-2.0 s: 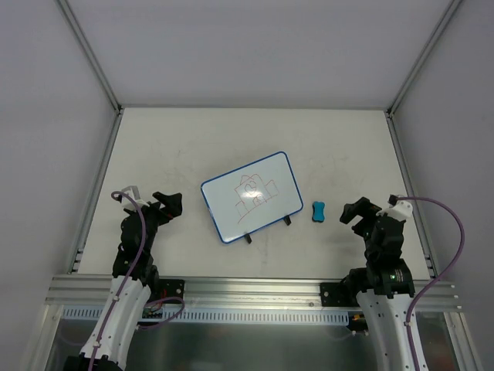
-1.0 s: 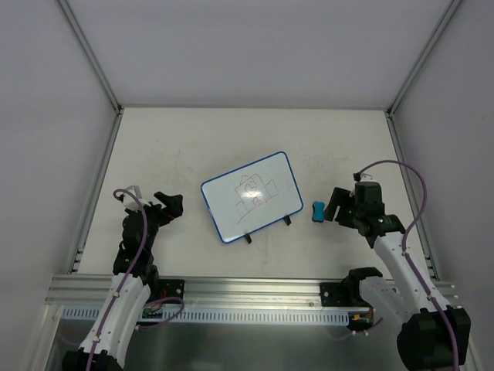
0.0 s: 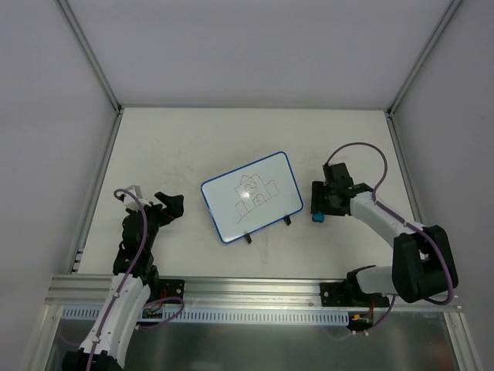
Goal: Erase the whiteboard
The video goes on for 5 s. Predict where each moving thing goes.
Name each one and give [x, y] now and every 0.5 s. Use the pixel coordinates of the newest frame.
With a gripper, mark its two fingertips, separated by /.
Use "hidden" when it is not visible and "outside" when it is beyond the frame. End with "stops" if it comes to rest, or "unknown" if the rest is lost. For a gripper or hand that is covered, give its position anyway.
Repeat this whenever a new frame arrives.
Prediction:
blue eraser: [318, 212] [318, 212] [319, 208] [320, 200] [298, 185] [280, 179] [257, 184] [243, 185] [237, 188] [231, 191] hidden
left gripper: [183, 196]/[157, 193] [184, 196]/[157, 193] [187, 197]/[162, 194] [195, 199]/[176, 198] [208, 205]/[197, 199] [211, 205]/[203, 200] [213, 204]/[208, 201] [215, 202]/[212, 201] stops
right gripper: [311, 213]/[325, 213] [312, 211]/[324, 212] [316, 206]/[324, 208] [320, 199]/[326, 200] [297, 184]/[303, 187] [279, 179]/[285, 179] [256, 186]/[262, 182] [243, 187]/[249, 183] [235, 190]/[241, 186] [229, 193]/[235, 189] [226, 195]/[233, 190]

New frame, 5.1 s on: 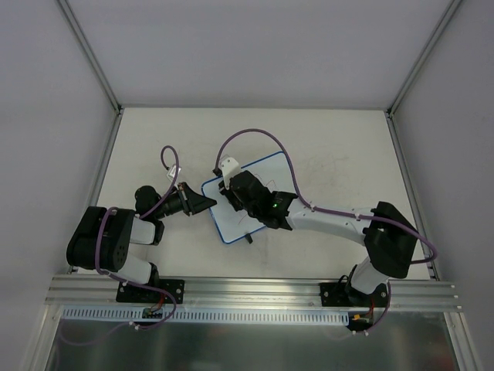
blue eraser: hidden hidden [241, 180] [262, 173] [277, 170] [268, 176] [243, 195] [229, 211] [237, 203] [261, 183] [287, 179]
right gripper: [226, 195]/[232, 190] [226, 197]/[232, 192] [239, 183]/[245, 179] [260, 174]/[267, 173] [276, 171]/[282, 171] [266, 178]/[272, 177] [241, 198]/[247, 194] [227, 215]/[233, 210] [236, 206]/[242, 202] [260, 185]/[266, 182] [285, 179]/[292, 180]

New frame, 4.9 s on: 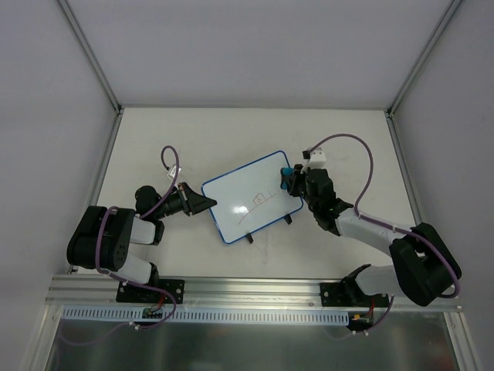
blue eraser: [286, 179] [273, 187] [256, 197] [237, 225] [232, 234] [248, 220] [272, 200] [289, 191] [297, 191] [286, 194] [255, 209]
right gripper: [285, 179]/[291, 180] [272, 189]/[277, 187] [256, 200]/[261, 195] [236, 228]/[240, 223] [230, 237]/[235, 232] [246, 223]/[252, 219] [270, 202]/[276, 200] [286, 192]/[293, 193] [295, 191]/[302, 193] [284, 195]/[290, 195] [253, 213]/[259, 208]

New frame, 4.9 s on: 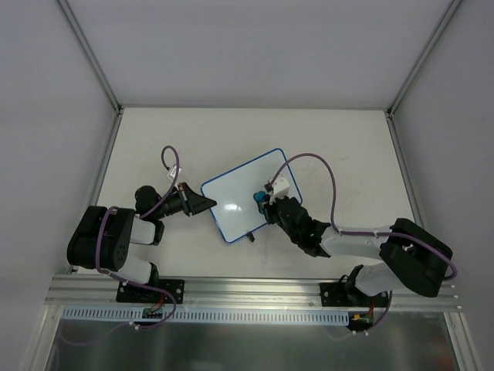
blue eraser: [262, 202] [237, 230] [238, 212] [315, 176] [323, 209] [319, 208] stops
left gripper: [217, 202]/[215, 201] [217, 202]/[215, 201] [217, 202]/[215, 201] [217, 202]/[215, 201] [217, 203]/[215, 202] [217, 205]/[215, 202] [218, 206]/[214, 202] [216, 206]/[207, 201] [202, 199]/[187, 193] [186, 189]/[167, 186] [185, 195]/[164, 197]
right gripper: [260, 205]/[266, 201] [236, 233]/[241, 228] [238, 216]/[243, 209] [313, 175]/[320, 177] [320, 206]/[327, 208] [315, 206]/[324, 207] [309, 206]/[322, 207] [306, 203]/[320, 205] [310, 200]/[325, 204] [316, 203]/[331, 207] [324, 217]/[339, 223]

